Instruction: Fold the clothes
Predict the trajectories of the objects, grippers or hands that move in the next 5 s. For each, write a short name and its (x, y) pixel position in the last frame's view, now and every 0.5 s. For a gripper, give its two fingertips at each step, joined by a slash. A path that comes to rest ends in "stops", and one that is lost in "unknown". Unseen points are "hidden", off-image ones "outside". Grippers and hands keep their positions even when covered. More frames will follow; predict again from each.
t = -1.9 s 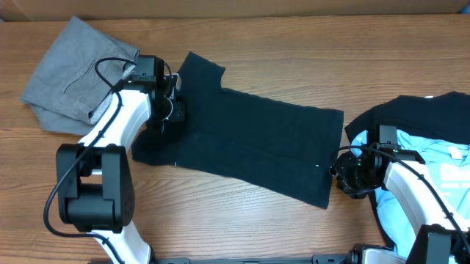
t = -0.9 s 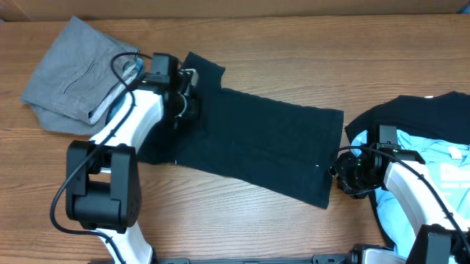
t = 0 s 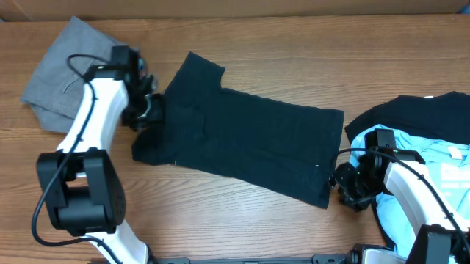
black t-shirt: (238, 136) (240, 138) (239, 141) (232, 151) (225, 160) stops
robot's left gripper: (153, 125)/(162, 123) (141, 150)/(154, 146) (140, 153)/(155, 148) (151, 158)/(151, 158) (130, 179)/(130, 179) (111, 168)/(125, 159) (130, 102)/(160, 98) (155, 71)/(185, 70) (174, 77)/(198, 78) (182, 80)/(183, 80) (183, 79)/(184, 79)
robot's right gripper: (325, 188)/(340, 202) (316, 198)/(321, 204) (326, 208)/(326, 208) (328, 209)/(329, 209) (327, 217)/(329, 220) (328, 176)/(338, 187) (333, 127)/(345, 136) (331, 114)/(346, 124) (330, 121)/(346, 132) (332, 124)/(347, 134) (336, 119)/(349, 128)

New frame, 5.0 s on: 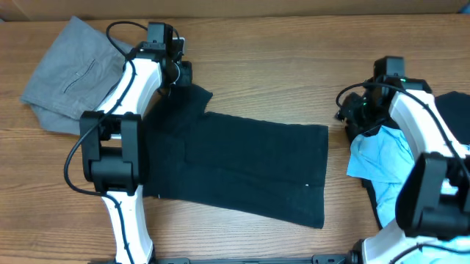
black t-shirt: (224, 162) (224, 162) (224, 162) (226, 163) (227, 165) (228, 167) (226, 172) (224, 177) stops
robot's left gripper: (183, 79)/(184, 79) (175, 71)/(175, 71) (174, 81)/(174, 81) (173, 90)/(173, 90) (158, 100)/(158, 100) (149, 110)/(149, 110) (144, 124)/(144, 124) (135, 140)/(135, 140) (133, 150)/(133, 150) (124, 161)/(138, 159) (130, 147)/(146, 144)
robot's right gripper: (336, 119)/(349, 128) (318, 124)/(331, 131) (316, 128)/(327, 133) (326, 136)/(326, 136) (333, 129)/(333, 129) (333, 136)/(334, 136) (333, 154)/(334, 155) (332, 172)/(334, 173) (328, 188)/(330, 189) (323, 185)/(336, 191) (318, 181)/(334, 188)

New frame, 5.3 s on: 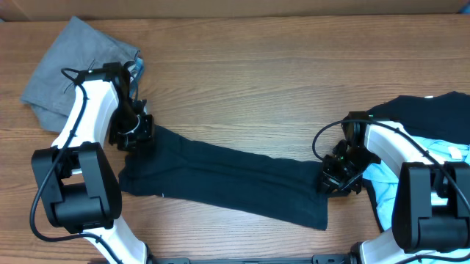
robot's left gripper: (141, 151)/(154, 149) (146, 147)/(158, 145) (162, 139)/(178, 139) (167, 175)/(168, 175) (152, 138)/(185, 138) (155, 141)/(178, 141) (164, 151)/(173, 151) (166, 167)/(167, 167) (157, 179)/(164, 178) (147, 170)/(179, 168) (159, 164)/(167, 164)
robot's right gripper: (319, 193)/(325, 196) (322, 194)/(332, 199) (320, 189)/(333, 197) (320, 188)/(333, 195) (319, 177)/(339, 190) (345, 124)/(375, 143) (343, 127)/(373, 145) (343, 127)/(373, 145) (343, 127)/(373, 145) (335, 160)/(355, 174) (315, 189)/(334, 206)

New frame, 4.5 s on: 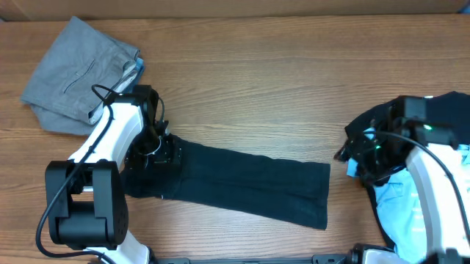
black t-shirt: (225, 181) (225, 181) (225, 181) (225, 181) (223, 181) (222, 180) (222, 180) (222, 180) (222, 180) (230, 178) (254, 170)
robot's left gripper: (147, 170)/(179, 168) (159, 164)/(167, 164) (158, 161)/(160, 161) (148, 171)/(148, 171) (134, 175)/(150, 171) (142, 167)/(152, 165) (144, 167)/(151, 165) (144, 170)/(163, 164) (137, 128)/(162, 123) (133, 123)/(160, 118) (134, 124)/(160, 119)
robot's right gripper: (335, 160)/(355, 174) (315, 189)/(334, 206) (316, 194)/(324, 204) (327, 190)/(329, 193) (318, 189)/(337, 208) (313, 199)/(320, 208) (329, 188)/(333, 192) (322, 183)/(343, 202) (312, 189)/(326, 203) (319, 201)/(319, 202) (358, 157)/(358, 157)

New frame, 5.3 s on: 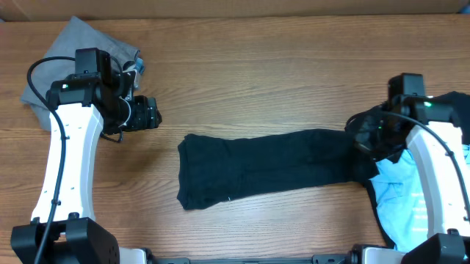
black t-shirt: (272, 165) (250, 167) (246, 168) (246, 168) (246, 168) (246, 168) (246, 168) (246, 168) (246, 167) (246, 167) (239, 166)
robot's left gripper: (134, 124)/(160, 119) (134, 125)/(160, 120) (134, 125)/(160, 120) (134, 125)/(160, 120) (133, 124)/(160, 119) (133, 124)/(160, 118) (133, 124)/(160, 118) (131, 126)/(162, 120) (154, 149)/(186, 143) (171, 170)/(200, 163) (191, 170)/(205, 166)
robot's right gripper: (361, 149)/(361, 149) (305, 147)/(305, 147) (271, 156)/(272, 156) (259, 160)/(275, 163) (292, 150)/(297, 152) (251, 185)/(251, 185) (285, 145)/(287, 145) (244, 149)/(244, 149) (276, 139)/(277, 139) (281, 150)/(285, 151) (281, 147)/(284, 148)

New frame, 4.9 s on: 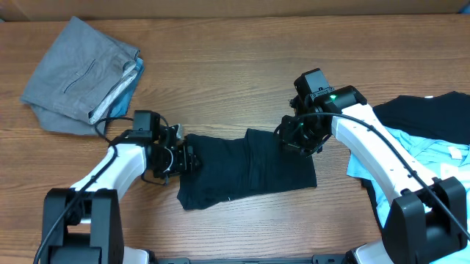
black t-shirt: (246, 167) (210, 162) (173, 157) (188, 160) stops
robot's left gripper: (185, 169)/(202, 165) (189, 184)/(189, 184) (142, 140)/(142, 140) (174, 136)/(176, 136) (204, 153)/(206, 153) (186, 144)/(188, 144) (193, 149)/(195, 150) (186, 149)/(188, 149) (194, 158)/(202, 162) (186, 144)/(212, 154) (149, 125)/(175, 123)
robot's right gripper: (281, 147)/(284, 148) (281, 148)/(284, 149) (281, 147)/(284, 148) (281, 148)/(284, 148) (282, 149)/(285, 150) (282, 149)/(285, 149) (282, 149)/(285, 150) (282, 149)/(285, 150) (282, 149)/(285, 150) (280, 147)/(285, 148) (219, 156)/(239, 151)

